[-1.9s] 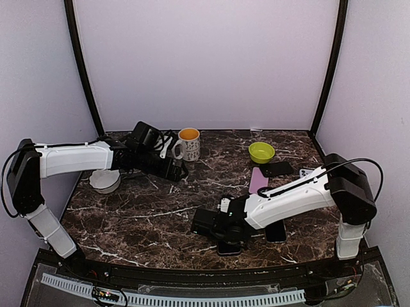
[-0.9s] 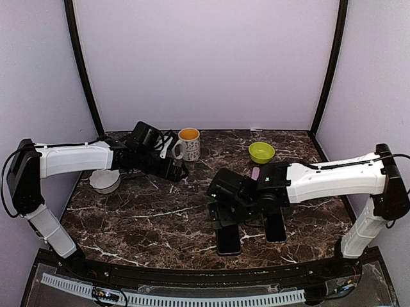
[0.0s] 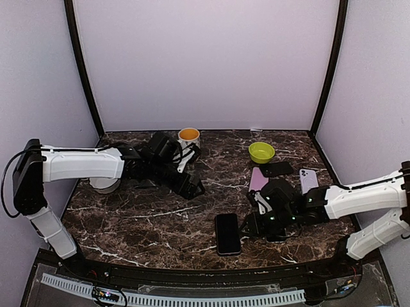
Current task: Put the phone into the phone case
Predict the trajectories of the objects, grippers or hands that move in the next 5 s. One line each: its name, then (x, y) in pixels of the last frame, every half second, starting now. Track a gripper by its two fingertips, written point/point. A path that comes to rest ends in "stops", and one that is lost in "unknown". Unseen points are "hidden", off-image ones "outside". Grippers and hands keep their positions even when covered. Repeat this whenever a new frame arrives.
robot's left gripper: (184, 180)/(203, 191) (187, 211)/(204, 222) (190, 220)/(206, 231) (189, 215)/(205, 227) (184, 210)/(202, 225) (170, 176)/(189, 198) (158, 157)/(181, 173) (159, 153)/(183, 170) stops
robot's right gripper: (239, 232)/(247, 231) (238, 240)/(242, 240) (238, 241)/(240, 241) (239, 242)/(240, 242) (232, 231)/(254, 222) (229, 206)/(259, 196) (214, 212)/(244, 211) (211, 234)/(240, 232) (220, 237)/(248, 234) (233, 242)/(245, 241) (239, 247)/(242, 247)

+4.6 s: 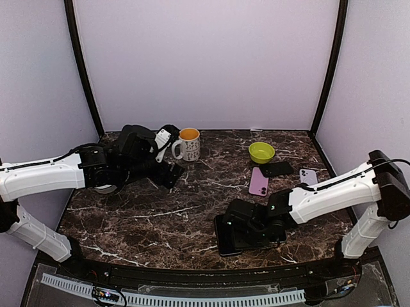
black-screen phone with pink edge: (228, 234) (228, 234) (228, 234) (228, 234) (228, 234) (229, 234) (229, 233) (224, 218) (215, 191) (208, 171) (208, 164)
black phone case: (228, 235) (228, 235) (228, 235) (228, 235) (228, 235) (229, 234) (229, 233) (224, 218) (215, 191) (208, 171) (208, 164)
robot's left gripper: (160, 153)/(184, 170) (161, 154)/(184, 170) (160, 154)/(184, 171) (160, 154)/(183, 172) (160, 153)/(183, 171) (160, 153)/(184, 171) (160, 154)/(184, 171) (163, 155)/(186, 172) (172, 161)/(190, 167) (187, 164)/(198, 163) (194, 156)/(198, 156)
robot's right gripper: (234, 243)/(245, 242) (240, 247)/(242, 247) (231, 243)/(241, 241) (213, 238)/(242, 233) (215, 240)/(243, 236) (218, 239)/(240, 237) (218, 237)/(240, 234) (218, 224)/(240, 221) (204, 197)/(227, 189) (197, 178)/(219, 167) (197, 173)/(216, 160)

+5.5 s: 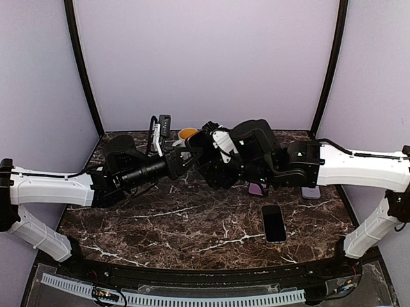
black-screen phone with pink edge: (210, 160) (215, 164) (217, 159) (217, 156) (220, 146) (225, 139) (228, 146) (230, 152) (230, 155) (229, 159) (228, 162)
black phone case: (210, 160) (215, 164) (217, 159) (217, 156) (220, 145) (225, 139) (228, 146) (230, 151) (230, 154) (229, 159) (228, 161)
robot's left gripper: (201, 151)/(202, 152) (207, 156)/(208, 158) (206, 150)/(206, 154) (207, 151)/(207, 154) (210, 146)/(212, 162) (221, 164)/(222, 167) (223, 170)/(224, 174) (223, 173)/(224, 177) (220, 161)/(222, 178) (216, 148)/(217, 159) (216, 147)/(217, 151)
robot's right gripper: (200, 170)/(219, 155) (219, 177)/(231, 148) (230, 181)/(229, 165) (227, 178)/(227, 176) (231, 164)/(231, 162) (233, 164)/(233, 162) (239, 163)/(237, 146) (240, 147)/(239, 143) (239, 150)/(238, 147) (239, 153)/(238, 150) (239, 155)/(237, 147)

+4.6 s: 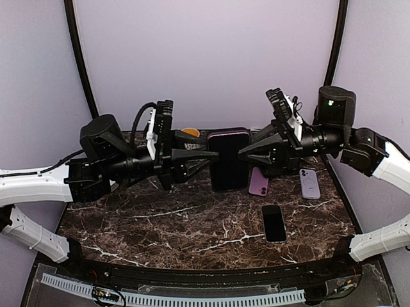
black-screen phone with pink edge: (229, 160) (228, 162) (225, 169) (224, 177) (225, 181) (224, 182) (223, 180) (224, 181) (232, 172) stops
black phone case: (229, 159) (228, 162) (225, 169) (224, 177) (225, 181) (224, 182) (223, 180) (224, 181) (232, 172) stops
robot's left gripper: (216, 146)/(217, 157) (216, 148)/(217, 152) (217, 157)/(218, 162) (219, 168)/(220, 173) (218, 171)/(219, 175) (217, 174)/(218, 178) (216, 172)/(217, 176) (216, 171)/(217, 175) (218, 167)/(221, 181) (220, 176)/(221, 181) (224, 172)/(226, 184)
robot's right gripper: (239, 153)/(238, 150) (239, 158)/(236, 144) (235, 164)/(233, 137) (227, 171)/(224, 153) (225, 166)/(223, 161) (222, 169)/(219, 155) (221, 170)/(219, 158) (222, 168)/(221, 163) (236, 153)/(235, 148) (236, 154)/(235, 150) (232, 157)/(232, 154)

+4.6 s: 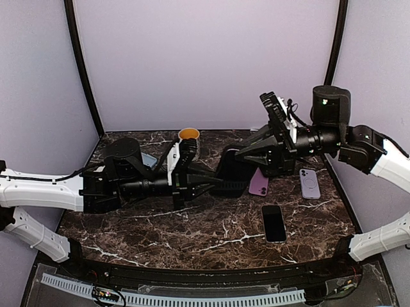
black-screen phone with pink edge: (234, 171) (233, 169) (231, 168) (229, 167) (230, 170) (227, 175) (225, 180) (223, 183) stops
black phone case: (234, 171) (233, 169) (231, 168) (229, 167) (230, 170) (227, 175) (225, 180) (223, 183) stops
robot's left gripper: (220, 177)/(221, 181) (225, 172)/(227, 182) (225, 171)/(226, 175) (222, 165)/(223, 169) (220, 159)/(223, 177) (218, 155)/(221, 165) (220, 160)/(221, 163) (219, 166)/(220, 170) (217, 166)/(218, 170) (216, 166)/(217, 169) (215, 162)/(217, 172)
robot's right gripper: (235, 154)/(235, 150) (231, 159)/(231, 155) (232, 164)/(229, 145) (236, 165)/(234, 152) (236, 163)/(236, 161) (232, 171)/(231, 168) (232, 174)/(230, 161) (233, 171)/(231, 161) (232, 172)/(230, 161) (230, 171)/(229, 168) (230, 171)/(230, 168)

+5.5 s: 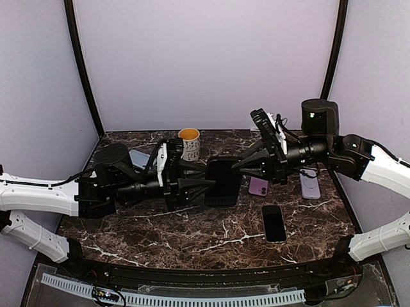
black-screen phone with pink edge: (224, 182) (224, 181) (219, 176) (214, 172) (214, 174) (215, 177) (215, 179) (218, 182) (220, 185) stops
black phone case: (224, 182) (224, 181) (219, 176) (214, 172) (214, 174) (215, 177) (215, 179) (218, 182) (220, 185) stops
robot's left gripper: (211, 172)/(214, 184) (215, 180)/(216, 184) (206, 177)/(207, 180) (204, 170)/(205, 173) (179, 151)/(201, 169) (154, 161)/(179, 169) (151, 164)/(177, 171) (151, 164)/(176, 171) (151, 164)/(176, 171) (146, 164)/(169, 168) (144, 149)/(160, 148)
robot's right gripper: (232, 168)/(232, 165) (233, 172)/(231, 158) (226, 184)/(224, 173) (223, 176)/(223, 174) (224, 170)/(224, 169) (220, 169)/(222, 169) (219, 177)/(221, 177) (222, 180)/(226, 181) (226, 184)/(231, 186) (232, 175)/(240, 174) (242, 163)/(254, 160)

